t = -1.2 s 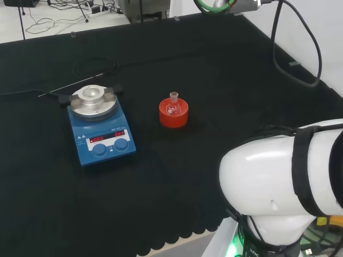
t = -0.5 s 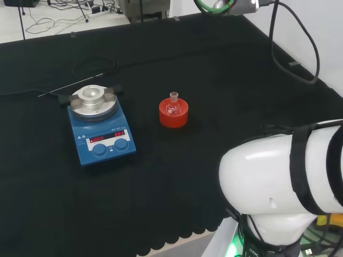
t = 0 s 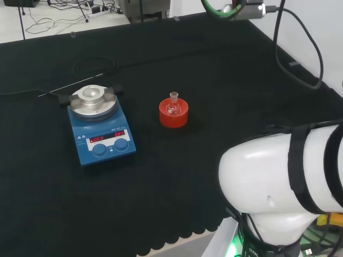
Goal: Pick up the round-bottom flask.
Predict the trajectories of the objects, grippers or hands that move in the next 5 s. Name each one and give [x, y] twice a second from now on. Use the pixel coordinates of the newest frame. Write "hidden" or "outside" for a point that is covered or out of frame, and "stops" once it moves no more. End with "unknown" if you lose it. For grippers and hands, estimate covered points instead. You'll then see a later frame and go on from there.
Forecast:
robot's hand: outside [199, 4] [196, 43] [190, 74] [184, 73] [175, 93] [175, 90] [174, 95] [173, 95] [170, 97] [170, 98]

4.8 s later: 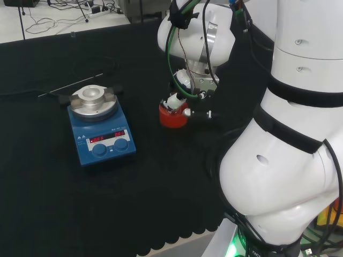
small glass round-bottom flask: [174, 105] [174, 105] [174, 105] [174, 105] [174, 105] [174, 105] [174, 105] [174, 105] [174, 105] [175, 102] [176, 91]
robot's hand: [169, 98] [171, 98] [173, 97] [176, 98] [184, 97] [179, 96] [176, 95] [175, 96] [174, 99] [176, 97] [178, 88]

